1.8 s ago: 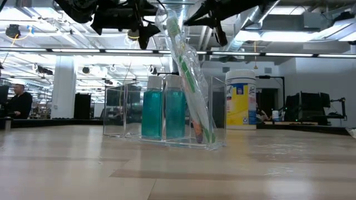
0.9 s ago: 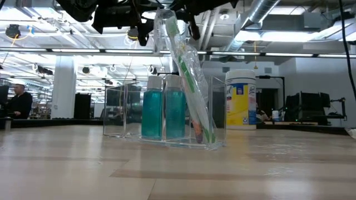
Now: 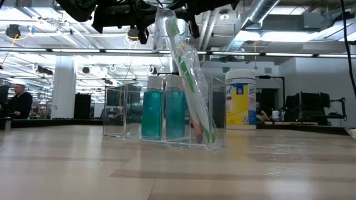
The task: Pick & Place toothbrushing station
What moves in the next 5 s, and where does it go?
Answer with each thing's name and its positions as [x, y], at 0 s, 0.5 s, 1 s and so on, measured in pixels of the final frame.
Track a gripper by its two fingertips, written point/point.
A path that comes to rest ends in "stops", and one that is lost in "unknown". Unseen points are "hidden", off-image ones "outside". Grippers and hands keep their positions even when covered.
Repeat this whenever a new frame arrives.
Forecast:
wrapped purple toothbrush: [158, 21] [156, 25] [151, 14] [128, 27] [126, 46] [130, 69] [130, 85] [130, 94] [133, 93] stops
robot's left gripper: [165, 15]/[165, 13] [163, 20]/[162, 18] outside [130, 13]/[129, 10] [130, 21]/[130, 18] [140, 30]/[140, 28] [146, 50]/[146, 48] [148, 60]/[148, 52] [149, 58]/[150, 35] outside outside
robot's right gripper: [161, 11]/[161, 13] [182, 6]/[186, 18] outside/[214, 6] outside/[216, 4] outside/[215, 0] outside outside outside outside [248, 22]/[253, 28] [302, 66]/[313, 71]

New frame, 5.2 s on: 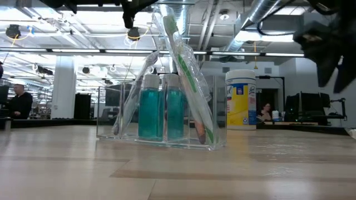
wrapped orange toothbrush: [353, 133] [353, 133] [353, 133] [353, 133] [351, 135] [304, 97] [245, 49] [201, 17] [178, 11] [161, 6] [156, 6]
robot's left gripper: outside [160, 3]/outside [160, 7]/outside [160, 8]/outside [160, 7]/outside [160, 7]/outside [158, 10]/outside [158, 6]/outside [159, 10]/outside [158, 4]/outside [158, 3]/outside
robot's right gripper: [321, 87]/[334, 92] [353, 112]/outside [355, 122]/outside [355, 130]/outside [355, 134]/outside [296, 110]/[297, 110] [234, 38]/[234, 38] [185, 6]/[185, 6] outside outside outside

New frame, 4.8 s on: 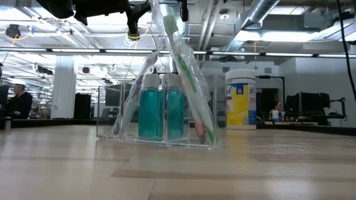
wrapped orange toothbrush: [156, 6] [155, 6] [152, 9] [150, 12] [144, 20] [136, 38] [134, 54] [133, 69] [132, 84] [130, 94] [130, 94]
robot's left gripper: [158, 3]/outside [158, 0]/outside outside [157, 6]/[157, 5] [149, 10]/[149, 9] [140, 24]/[140, 23] [146, 50]/[147, 49] [144, 60]/[144, 55] [145, 64]/[145, 47] [147, 70]/[150, 51] [151, 54]/[156, 37]

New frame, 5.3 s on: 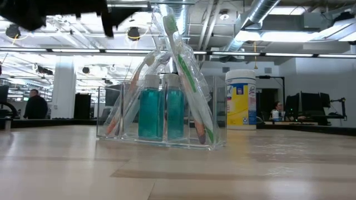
green and white toothbrush: hidden hidden hidden hidden hidden hidden hidden hidden [242, 29] [209, 8] [195, 5]
robot's left gripper: [143, 10]/outside outside outside [201, 7]/outside [200, 9]/outside [200, 8]/outside [200, 7]/outside outside outside outside [197, 2]/outside
robot's right gripper: outside outside [311, 40]/[318, 45] [349, 104]/outside outside outside outside [296, 103]/[296, 103] [241, 30]/[241, 30] [213, 3]/[213, 3] outside

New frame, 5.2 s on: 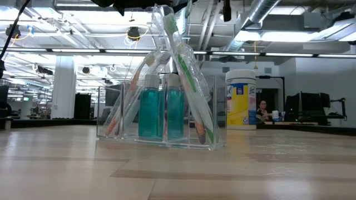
green and white toothbrush: [190, 4] [189, 4] [189, 4] [165, 6] [142, 8] [133, 27] [134, 55] [128, 74] [127, 82] [130, 94] [131, 97]
robot's left gripper: outside outside outside [187, 8]/[187, 8] outside [138, 12]/[138, 11] [145, 36]/[145, 35] [143, 51]/[143, 51] [141, 63]/[142, 61] [141, 63]/[146, 51] [138, 19]/outside

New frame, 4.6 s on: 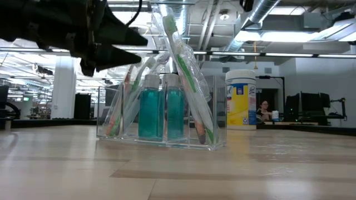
robot's left gripper: [141, 59]/[146, 44] [134, 7]/outside outside outside outside outside outside outside [92, 9]/outside [91, 24]/[83, 8] [90, 18]/[81, 1]
robot's right gripper: outside outside outside outside outside outside outside outside outside outside/[322, 3] [298, 20]/[296, 27]

